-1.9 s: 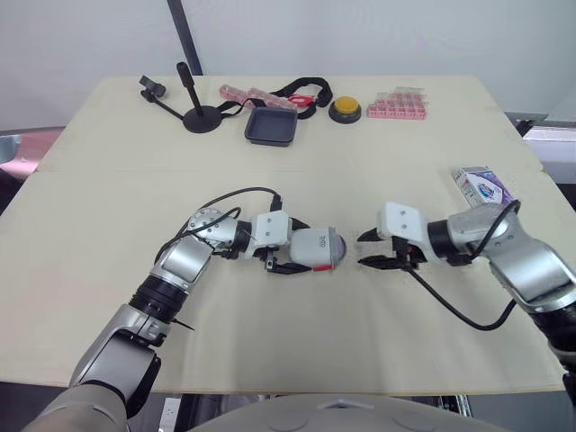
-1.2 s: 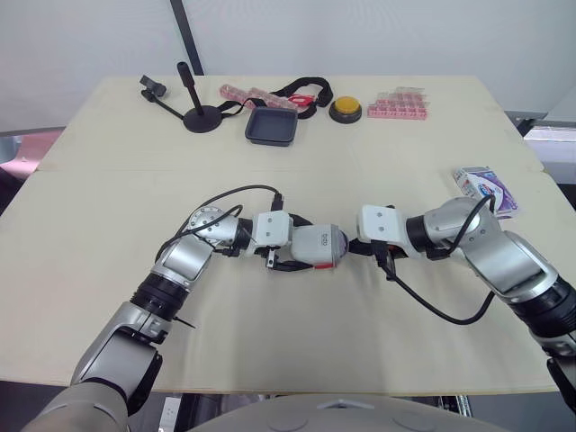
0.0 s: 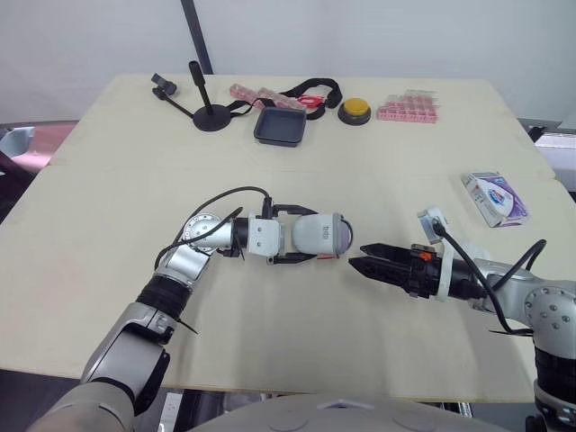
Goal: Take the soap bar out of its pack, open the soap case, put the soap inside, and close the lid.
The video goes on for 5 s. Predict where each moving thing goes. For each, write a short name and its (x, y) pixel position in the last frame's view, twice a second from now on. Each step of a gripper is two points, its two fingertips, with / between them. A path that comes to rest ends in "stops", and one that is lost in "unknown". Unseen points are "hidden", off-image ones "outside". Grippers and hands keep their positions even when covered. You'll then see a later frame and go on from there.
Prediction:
grey soap case with red tab: (320, 235) (321, 237) (323, 240) (325, 241) (325, 239) (335, 239) (360, 229) stops
purple soap bar: (332, 235) (334, 237) (335, 239) (337, 241) (337, 239) (348, 238) (373, 226) (373, 225) hidden hidden hidden
left gripper: (321, 215)/(320, 256) (324, 217)/(321, 258) (326, 218)/(322, 260) (327, 219)/(323, 261) (327, 217)/(322, 259) (324, 218)/(319, 262) (323, 207)/(322, 250) (348, 214)/(350, 259) (356, 209)/(359, 251) (359, 208)/(362, 248) (358, 211)/(361, 247)
right gripper: (360, 248)/(348, 261) (350, 249)/(339, 259) (339, 249)/(329, 257) (331, 249)/(321, 255) (330, 247)/(322, 251) (342, 245)/(333, 252) (368, 228)/(359, 244) (370, 222)/(370, 245) (365, 221)/(366, 244) (361, 221)/(363, 243) (360, 221)/(362, 243)

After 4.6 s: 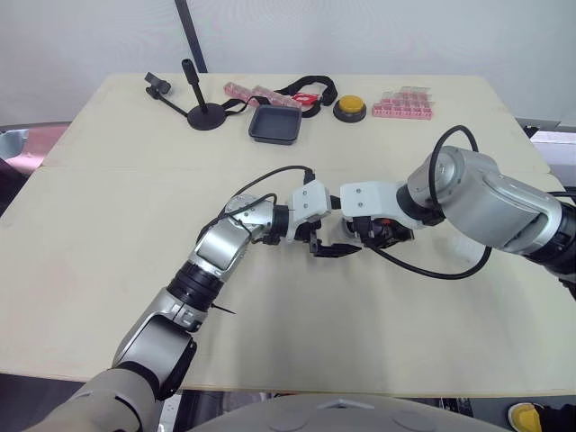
grey soap case with red tab: (363, 229) (363, 229) (363, 229) (362, 230) (362, 230) (350, 236) (339, 242) (333, 247) (334, 248) (334, 251) (336, 253)
left gripper: (359, 209)/(363, 248) (358, 211)/(361, 247) (357, 214)/(360, 245) (356, 217)/(359, 244) (355, 220)/(358, 243) (344, 224)/(347, 250) (334, 229)/(336, 256) (328, 233)/(330, 261) (328, 233)/(330, 262) (328, 235)/(330, 265) (331, 238)/(332, 268)
right gripper: (360, 221)/(362, 243) (360, 221)/(362, 243) (360, 221)/(362, 243) (360, 221)/(362, 243) (360, 221)/(362, 243) (361, 226)/(359, 257) (363, 231)/(356, 271) (391, 229)/(375, 269) (488, 240)/(460, 270) (521, 244)/(496, 272) (494, 240)/(477, 269)

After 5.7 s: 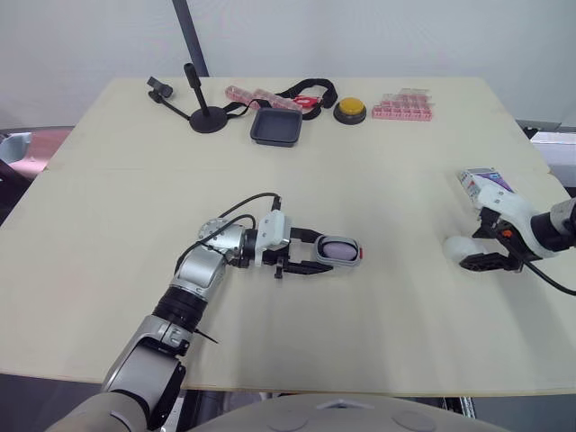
grey soap case with red tab: (337, 253) (338, 251) (342, 245) (345, 238) stops
translucent white soap case lid: (465, 251) (465, 250) (413, 237) (360, 223) (348, 223) stops
left gripper: (332, 239)/(334, 267) (333, 237)/(335, 266) (337, 231)/(339, 257) (340, 224)/(344, 248) stops
right gripper: (471, 237)/(459, 265) (468, 238)/(457, 260) (416, 227)/(407, 249) (363, 216)/(357, 238) (351, 215)/(347, 238) (350, 216)/(347, 238) (348, 209)/(352, 253) (348, 204)/(354, 245) (347, 203)/(352, 242) stops

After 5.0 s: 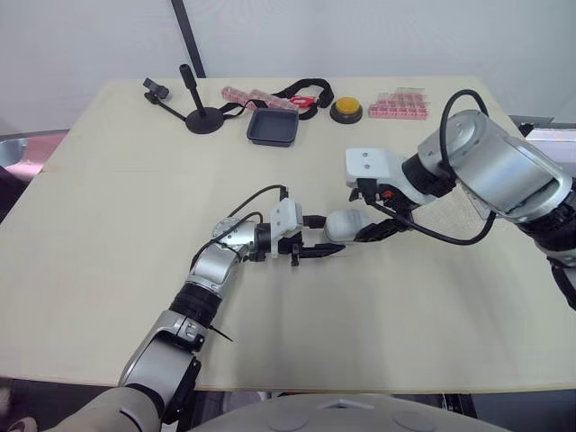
grey soap case with red tab: (346, 237) (344, 237) (341, 237) (340, 236) (339, 236) (339, 236) (338, 236) (337, 237) (337, 237) (336, 237) (329, 244)
translucent white soap case lid: (347, 224) (346, 225) (343, 225) (341, 224) (341, 224) (341, 224) (339, 225) (338, 225) (338, 224) (338, 224) (330, 222)
left gripper: (341, 223)/(346, 247) (340, 224)/(344, 247) (337, 224)/(340, 247) (335, 223)/(339, 247) (335, 223)/(338, 246) (335, 223)/(338, 246) (335, 223)/(338, 246) (334, 224)/(337, 247) (333, 224)/(337, 246) (332, 224)/(336, 246) (327, 230)/(330, 247)
right gripper: (348, 200)/(352, 240) (383, 209)/(380, 248) (395, 229)/(383, 267) (413, 199)/(404, 215) (379, 188)/(377, 193) (333, 203)/(332, 206) (333, 213)/(332, 217) (335, 213)/(334, 217) (358, 210)/(358, 214) (382, 207)/(381, 211) (384, 224)/(381, 253)

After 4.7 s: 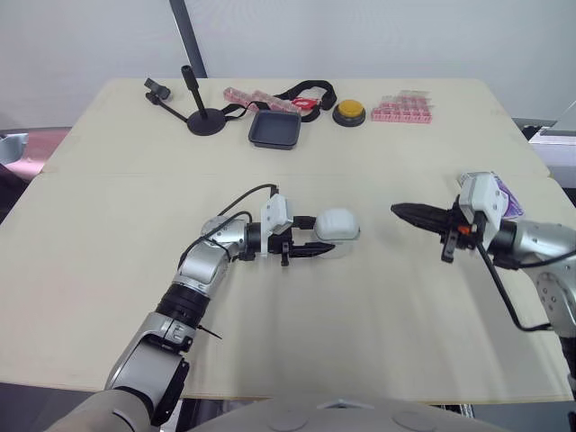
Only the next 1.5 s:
grey soap case with red tab: (336, 238) (324, 248) (314, 266) (318, 260)
translucent white soap case lid: (337, 223) (325, 221) (316, 235) (319, 232)
left gripper: (332, 224)/(336, 246) (323, 233)/(326, 247) (316, 255)/(319, 257) (319, 253)/(326, 266)
right gripper: (392, 206)/(391, 210) (379, 236)/(374, 283) (376, 234)/(369, 282) (376, 234)/(370, 280)

